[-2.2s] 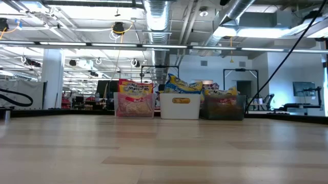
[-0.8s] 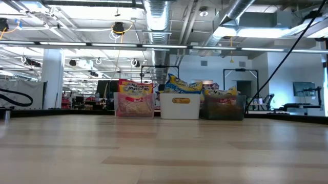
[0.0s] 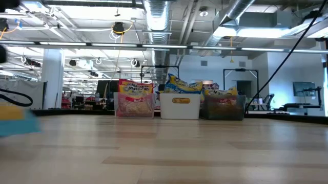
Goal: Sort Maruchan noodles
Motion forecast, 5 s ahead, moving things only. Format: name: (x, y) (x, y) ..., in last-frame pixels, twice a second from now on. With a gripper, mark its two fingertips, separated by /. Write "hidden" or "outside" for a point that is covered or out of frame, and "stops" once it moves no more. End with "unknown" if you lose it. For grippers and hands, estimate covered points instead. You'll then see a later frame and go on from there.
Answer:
light blue Maruchan ramen packet: (3, 122) (57, 121) (106, 116) (122, 110) (123, 115) (123, 115) (123, 115) (123, 115) (123, 115) (119, 119) (123, 114)
robot's left gripper: outside (52, 112)/(52, 112) (106, 98)/(106, 98) (120, 90)/(120, 90) (128, 76)/(128, 76) (123, 30)/(123, 30) (113, 6)/(113, 6) (108, 17)/(108, 17) (107, 23)/(107, 23) stops
robot's right gripper: outside (236, 7)/(238, 15) (253, 28)/(253, 32) (245, 43)/(247, 51) (216, 51)/(221, 65) (186, 53)/(193, 68) (155, 45)/(166, 61) (143, 81)/(157, 97) (141, 89)/(156, 108) (138, 118)/(156, 134) (148, 126)/(149, 127)

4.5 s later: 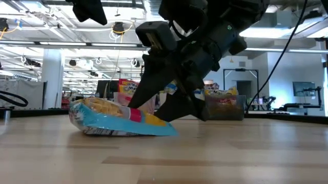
light blue Maruchan ramen packet: (119, 119) (123, 114) (137, 110) (150, 94) (176, 77) (204, 72) (225, 69) (223, 78) (222, 82) (223, 85) (224, 86)
robot's left gripper: (107, 23)/(107, 23) (106, 23)/(106, 23) (104, 25)/(104, 25) (110, 30)/(110, 30) (112, 36)/(112, 36) stops
robot's right gripper: (138, 118)/(156, 134) (148, 126)/(149, 127) (160, 107)/(160, 107) (166, 82)/(166, 82) (184, 64)/(184, 64) (216, 54)/(216, 54) (228, 57)/(228, 57) (223, 66)/(223, 66) (224, 70)/(222, 69) (226, 71)/(223, 69) (229, 70)/(226, 67)

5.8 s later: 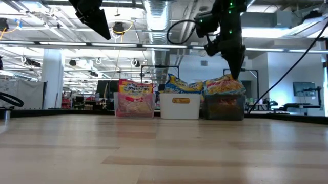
light blue Maruchan ramen packet: (224, 86) (224, 88) (222, 93) stops
robot's left gripper: (110, 38)/(110, 38) (110, 38)/(110, 38) (110, 38)/(110, 38) (110, 38)/(110, 38) (110, 38)/(110, 38) (110, 39)/(110, 39) (110, 39)/(110, 39) (110, 39)/(110, 39) (110, 39)/(110, 39) (105, 28)/(105, 28) (101, 24)/(101, 24)
robot's right gripper: (236, 78)/(237, 78) (232, 87)/(234, 87) (227, 92)/(229, 91) (232, 92)/(233, 92) (220, 80)/(222, 80) (225, 96)/(226, 96) (223, 87)/(225, 87) (224, 77)/(226, 77) (234, 85)/(236, 85) (229, 72)/(231, 71) (209, 42)/(210, 43)

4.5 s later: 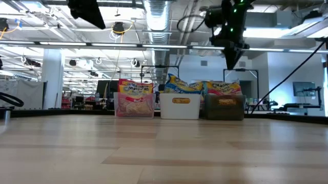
robot's left gripper: (105, 28)/(105, 28) (101, 24)/(101, 24) (94, 47)/(94, 47) (88, 59)/(88, 59) (87, 61)/(87, 61) stops
robot's right gripper: (229, 72)/(231, 71) (209, 42)/(210, 43) (208, 38)/(208, 40) (209, 52)/(209, 55) (213, 69)/(212, 71) (234, 76)/(233, 79) (247, 66)/(245, 70) (254, 64)/(251, 67) (246, 52)/(244, 55) (254, 31)/(252, 34) (253, 46)/(251, 50)

